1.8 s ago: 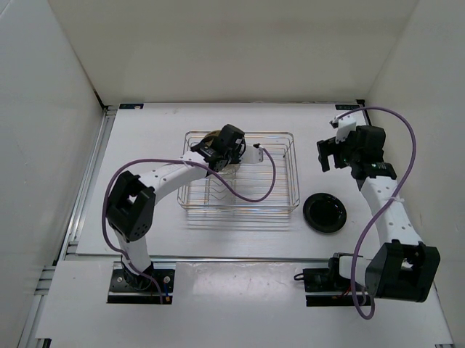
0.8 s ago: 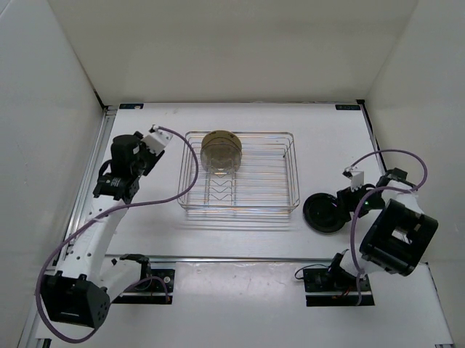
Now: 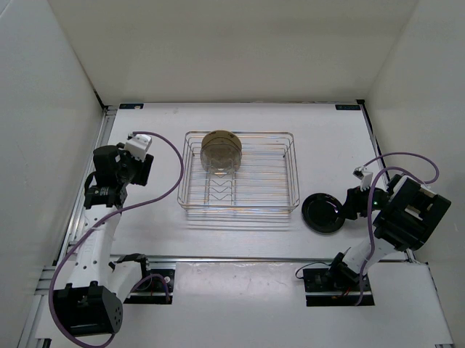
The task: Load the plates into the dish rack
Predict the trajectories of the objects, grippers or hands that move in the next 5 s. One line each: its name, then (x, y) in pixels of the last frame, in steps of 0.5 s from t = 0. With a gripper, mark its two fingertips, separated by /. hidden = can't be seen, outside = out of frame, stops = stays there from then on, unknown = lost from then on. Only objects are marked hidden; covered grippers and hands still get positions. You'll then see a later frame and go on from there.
black plate: (323, 212) (323, 212) (323, 212) (323, 212) (323, 212) (323, 212) (323, 212) (323, 212) (323, 212) (322, 214) (323, 222)
robot's right gripper: (337, 214)/(346, 209) (338, 212)/(347, 208) (340, 213)/(348, 209) (346, 207)/(354, 203) (337, 202)/(344, 197) (338, 202)/(345, 198) (337, 204)/(344, 199) (336, 207)/(344, 202) (334, 209)/(340, 204) (334, 209)/(337, 206) (333, 209)/(334, 208)

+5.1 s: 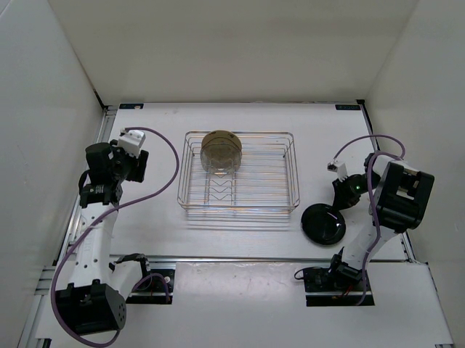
black plate: (323, 224) (322, 220) (324, 203) (333, 181) (339, 170) (345, 157) (339, 121) (301, 108) (272, 113) (249, 130) (238, 140)
robot's left gripper: (129, 158)/(145, 164) (128, 158)/(145, 164) (128, 158)/(145, 164) (128, 158)/(145, 164) (128, 158)/(145, 164) (128, 158)/(145, 164) (130, 158)/(147, 165) (131, 159)/(147, 166) (128, 161)/(145, 167) (116, 168)/(135, 172) (116, 171)/(135, 175)
robot's right gripper: (333, 209)/(333, 209) (332, 208)/(333, 208) (340, 190)/(340, 190) (350, 172)/(351, 172) (357, 159)/(357, 159) (363, 149)/(363, 149) (362, 104)/(362, 104) (311, 92)/(311, 92) (267, 95)/(267, 95) (247, 115)/(247, 115) (235, 126)/(235, 126)

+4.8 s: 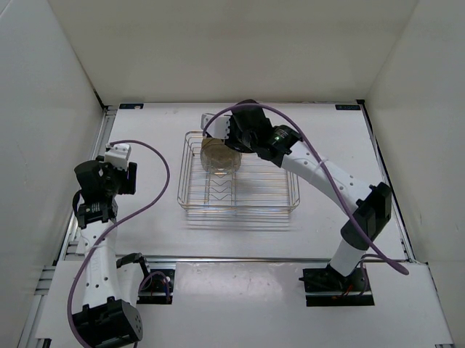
black plate: (242, 136) (232, 144) (227, 149) (224, 151) (222, 155) (222, 157) (222, 163) (222, 168) (221, 171) stops
robot's right gripper: (240, 122)/(240, 122) (228, 131)/(228, 131) (223, 134)/(223, 134) (217, 138)/(217, 138) (216, 144)/(216, 144) (214, 143)/(214, 143) (214, 147)/(214, 147) (219, 158)/(219, 158) (219, 162)/(219, 162) (212, 164)/(212, 163) (213, 165)/(213, 162)

